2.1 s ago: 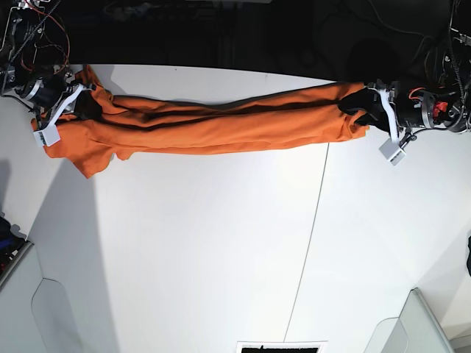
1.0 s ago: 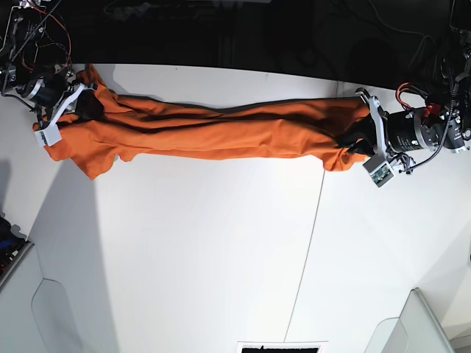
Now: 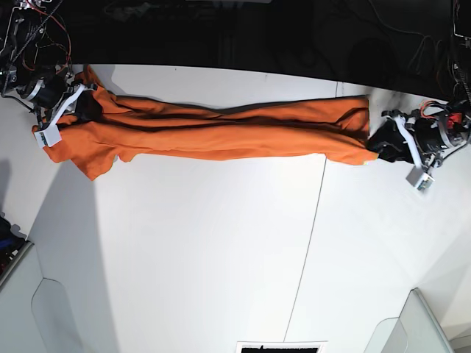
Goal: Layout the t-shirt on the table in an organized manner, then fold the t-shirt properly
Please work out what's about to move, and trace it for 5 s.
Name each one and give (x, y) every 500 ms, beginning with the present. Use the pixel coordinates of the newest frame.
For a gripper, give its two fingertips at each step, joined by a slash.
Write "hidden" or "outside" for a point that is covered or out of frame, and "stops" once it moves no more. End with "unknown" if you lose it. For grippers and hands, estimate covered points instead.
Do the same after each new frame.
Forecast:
orange t-shirt: (202, 131) (198, 132) (193, 132) (175, 134) (158, 135) (147, 135) (141, 134) (139, 134) (141, 134) (145, 138) (149, 141)
robot's left gripper: (378, 160)/(364, 150) (365, 140)/(349, 134) (339, 132)/(335, 130) (355, 164)/(353, 163) (254, 137)/(252, 134) (174, 141)/(173, 139) (158, 152)/(145, 133) (136, 162)/(124, 138) (139, 157)/(122, 123) (151, 170)/(132, 136) (183, 205)/(153, 179)

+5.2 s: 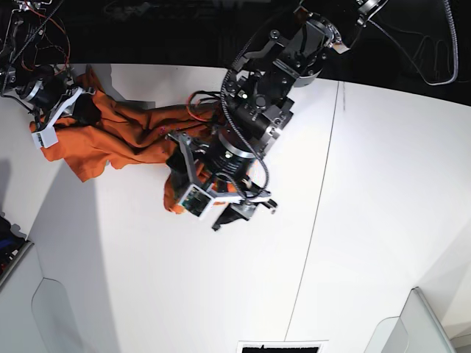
orange t-shirt: (151, 143) (154, 142) (155, 140) (147, 131) (164, 137) (181, 143) (196, 147) (205, 147) (202, 146) (201, 145) (196, 145)
robot's left gripper: (198, 220)/(164, 195) (227, 195)/(194, 172) (226, 172)/(193, 150) (130, 137)/(105, 104) (136, 155)/(135, 154) (319, 219)/(318, 219) (328, 187)/(301, 182) (412, 201)/(388, 211) (388, 196)/(363, 202) (368, 171)/(344, 177) (367, 175)/(343, 178)
robot's right gripper: (94, 120)/(94, 120) (94, 120)/(94, 120) (94, 120)/(94, 120) (94, 120)/(94, 120) (94, 121)/(93, 121) (93, 121)/(93, 121) (93, 122)/(93, 122) (93, 122)/(93, 122) (94, 124)/(94, 124) (92, 145)/(78, 147) (230, 201)/(230, 201)

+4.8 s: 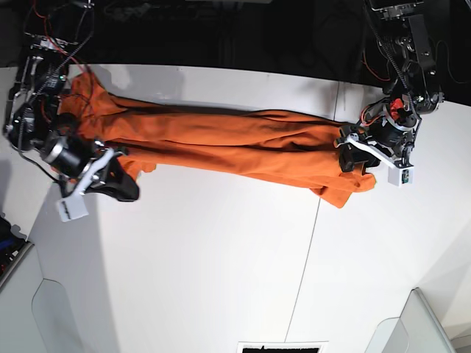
orange t-shirt: (199, 145) (192, 145) (186, 145) (179, 145) (172, 144) (171, 143) (174, 143) (176, 143) (174, 143) (171, 144) (169, 147)
robot's left gripper: (362, 174)/(338, 177) (361, 175)/(338, 177) (410, 185)/(388, 187) (408, 185)/(386, 187) (379, 165)/(360, 168) (374, 179)/(358, 180) (345, 175)/(328, 176) (329, 173)/(312, 171) (318, 168)/(301, 165) (314, 167)/(312, 167) (299, 184)/(296, 181)
robot's right gripper: (137, 203)/(137, 203) (286, 163)/(286, 163) (260, 158)/(260, 158) (253, 161)/(253, 161) (256, 184)/(251, 188) (183, 217)/(172, 220) (104, 166)/(95, 166) (85, 149)/(79, 148) (89, 146)/(84, 145) stops

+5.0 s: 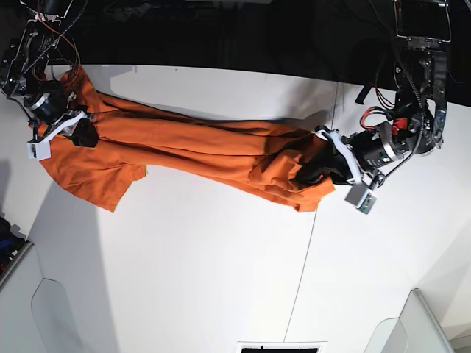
orange t-shirt: (169, 147) (156, 145) (142, 143) (142, 142) (142, 141) (146, 142) (155, 144) (157, 142) (152, 134) (152, 130) (153, 129)
robot's left gripper: (299, 184)/(296, 181) (187, 153)/(184, 150) (179, 140)/(164, 120) (192, 144)/(176, 124) (192, 145)/(176, 125) (195, 148)/(179, 129) (201, 160)/(185, 143) (200, 160)/(184, 143) (182, 137)/(171, 112) (152, 141)/(140, 104) (229, 173)/(210, 143)
robot's right gripper: (92, 148)/(87, 147) (93, 148)/(88, 147) (95, 154)/(85, 152) (62, 210)/(47, 205) (74, 193)/(61, 188) (72, 193)/(71, 193) (78, 153)/(77, 153) (87, 127)/(68, 132) (72, 149)/(54, 150) (69, 146)/(50, 148) (41, 123)/(19, 120)

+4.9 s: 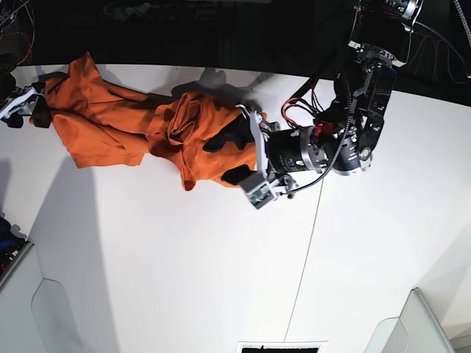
orange t-shirt: (153, 129) (153, 129) (156, 140) (188, 157) (198, 156) (208, 155) (216, 154) (216, 154) (224, 153) (222, 147) (224, 142)
robot's left gripper: (214, 174)/(196, 143) (258, 158)/(238, 134) (257, 156)/(236, 132) (243, 142)/(224, 119) (245, 144)/(226, 122) (256, 174)/(246, 159) (245, 160)/(235, 142) (215, 139)/(205, 124) (263, 157)/(253, 146) (257, 183)/(247, 174) (228, 192)/(219, 182)
robot's right gripper: (42, 134)/(19, 132) (64, 111)/(45, 107) (50, 148)/(48, 147) (145, 193)/(142, 194) (243, 156)/(220, 169) (166, 243)/(165, 243) (183, 219)/(183, 219) (184, 219)/(184, 219) (200, 201)/(200, 201) (205, 162)/(205, 162) (210, 153)/(210, 153)

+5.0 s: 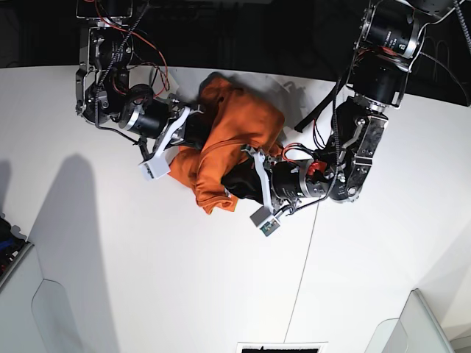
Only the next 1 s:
robot's left gripper: (228, 192)/(219, 182) (284, 161)/(277, 148) (322, 28)/(317, 15)
robot's right gripper: (210, 153)/(210, 153) (159, 139)/(159, 139) (130, 32)/(130, 32)

